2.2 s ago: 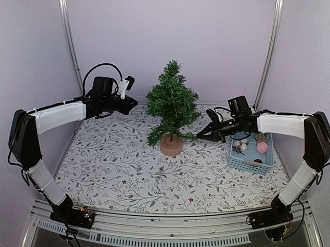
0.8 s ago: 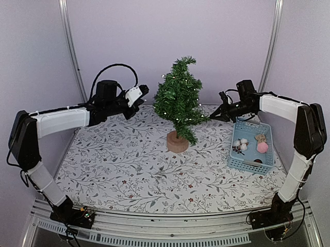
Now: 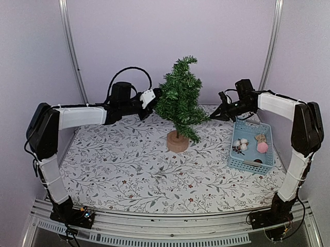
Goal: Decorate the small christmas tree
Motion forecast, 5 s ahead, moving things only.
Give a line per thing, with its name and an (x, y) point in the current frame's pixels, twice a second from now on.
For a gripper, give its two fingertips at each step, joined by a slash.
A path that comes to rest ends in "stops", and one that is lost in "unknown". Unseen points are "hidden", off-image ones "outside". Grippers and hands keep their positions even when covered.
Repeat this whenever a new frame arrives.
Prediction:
small green christmas tree: (180, 103) (184, 102) (186, 102) (190, 100) (191, 100) (191, 100) (191, 100) (191, 100) (187, 101) (181, 103) (177, 104)
string of fairy lights: (178, 100) (180, 102) (183, 102) (187, 101) (188, 101) (188, 101) (188, 101) (188, 101) (186, 101) (180, 103) (176, 104)
light blue plastic basket: (251, 147) (251, 147) (251, 147) (251, 147) (251, 147) (251, 147) (251, 147) (251, 147) (250, 147) (246, 143) (244, 141)
shiny dark red bauble: (258, 163) (258, 163) (258, 163) (258, 163) (258, 163) (258, 163) (258, 163) (258, 163) (257, 163) (242, 156) (232, 153)
pink pompom: (262, 147) (262, 147) (262, 147) (262, 147) (262, 147) (262, 147) (262, 147) (262, 147) (262, 147) (251, 141) (241, 139)
robot's left gripper: (159, 105)/(159, 105) (160, 110)/(162, 114) (152, 111)/(156, 121) (144, 106)/(150, 114) (147, 103)/(153, 106) (146, 104)/(152, 107) (139, 103)/(146, 105) (135, 104)/(142, 107) (127, 107)/(134, 109) (122, 114)/(129, 116) (123, 117)/(129, 119)
robot's right gripper: (212, 117)/(212, 117) (214, 116)/(214, 116) (216, 116)/(216, 116) (218, 106)/(221, 109) (223, 110)/(230, 118) (217, 126)/(221, 133) (208, 124)/(211, 129) (198, 133)/(201, 137) (193, 132)/(195, 134) (184, 134)/(185, 135) (183, 136)/(185, 137)

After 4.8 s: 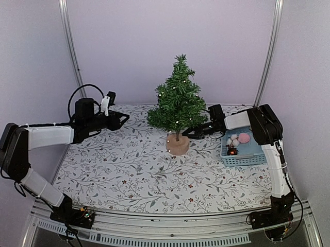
small green christmas tree: (177, 104) (177, 104) (177, 104) (176, 105) (174, 105) (170, 106) (165, 107) (162, 107) stops
string of fairy lights: (176, 104) (176, 104) (176, 104) (175, 104) (174, 105) (171, 106) (169, 108) stops
robot's left gripper: (122, 115)/(129, 117) (122, 116)/(128, 118) (121, 117)/(127, 119) (121, 117)/(127, 119) (120, 116)/(127, 118) (119, 117)/(125, 119) (118, 120)/(124, 123) (123, 137)/(130, 144) (148, 159)/(154, 166) (165, 152)/(169, 157) (167, 152)/(169, 154)
robot's right gripper: (183, 135)/(184, 136) (183, 135)/(185, 137) (186, 133)/(191, 136) (186, 137)/(191, 142) (183, 136)/(188, 141) (181, 139)/(183, 141) (173, 139)/(175, 139) (175, 139)/(179, 140) (182, 138)/(186, 140) (187, 133)/(191, 134) (188, 133)/(192, 135)

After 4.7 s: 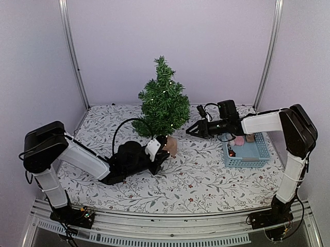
robot's left gripper: (167, 152)/(169, 155) (167, 153)/(168, 153) (165, 151)/(165, 151) (152, 137)/(152, 137) (142, 132)/(142, 132) (137, 128)/(137, 128) (134, 123)/(134, 123) (132, 116)/(132, 116) (135, 106)/(135, 106) (138, 113)/(140, 118) (134, 110)/(140, 127)

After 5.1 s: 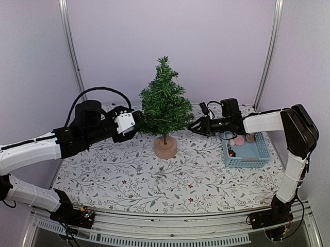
shiny dark red bauble: (232, 154) (232, 154) (232, 154) (232, 154) (232, 154) (231, 154) (231, 152) (231, 144) (231, 131) (233, 126) (238, 140)
robot's left gripper: (133, 111)/(139, 128) (116, 111)/(126, 119) (115, 116)/(123, 117) (119, 120)/(127, 121) (120, 118)/(128, 119) (121, 118)/(129, 119) (121, 117)/(128, 118) (116, 112)/(125, 114) (116, 107)/(125, 112) (135, 105)/(142, 114) (144, 113)/(151, 122)
robot's right gripper: (189, 128)/(193, 131) (191, 130)/(195, 132) (205, 129)/(209, 132) (237, 124)/(243, 128) (229, 145)/(236, 149) (228, 154)/(235, 157) (229, 152)/(235, 155) (232, 141)/(237, 143) (232, 129)/(237, 132) (231, 119)/(235, 122) (239, 143)/(244, 145)

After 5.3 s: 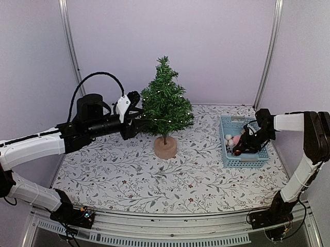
shiny dark red bauble: (237, 151) (238, 150) (238, 123) (223, 103) (209, 98) (195, 96) (188, 104) (191, 105) (193, 108) stops
robot's left gripper: (144, 112)/(151, 122) (144, 112)/(150, 122) (144, 111)/(151, 122) (153, 107)/(159, 118) (160, 113)/(165, 119) (158, 115)/(163, 120) (171, 121)/(175, 126) (177, 118)/(182, 123) (180, 118)/(185, 123) (180, 118)/(187, 125) (176, 120)/(182, 126)
robot's right gripper: (236, 148)/(243, 151) (235, 149)/(242, 152) (235, 127)/(241, 130) (222, 100)/(225, 103) (206, 98)/(208, 101) (192, 95)/(196, 98) (183, 106)/(188, 110) (185, 107)/(191, 110) (189, 107)/(195, 110) (186, 109)/(193, 112) (201, 101)/(208, 104)

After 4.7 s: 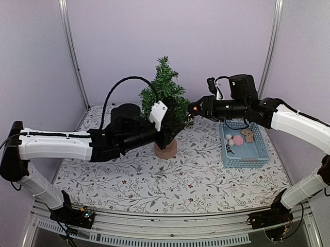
shiny dark red bauble: (194, 109) (195, 108) (192, 108) (190, 107) (189, 106) stops
robot's left gripper: (178, 120)/(184, 126) (176, 120)/(182, 126) (176, 120)/(180, 125) (180, 120)/(183, 124) (180, 118)/(184, 122) (180, 120)/(180, 120) (179, 118)/(181, 121) (180, 121)/(180, 121) (177, 121)/(177, 121) (176, 119)/(176, 119) (177, 117)/(177, 117)
robot's right gripper: (190, 108)/(197, 111) (198, 103)/(205, 107) (187, 108)/(193, 111) (185, 107)/(191, 110) (183, 106)/(189, 109) stops

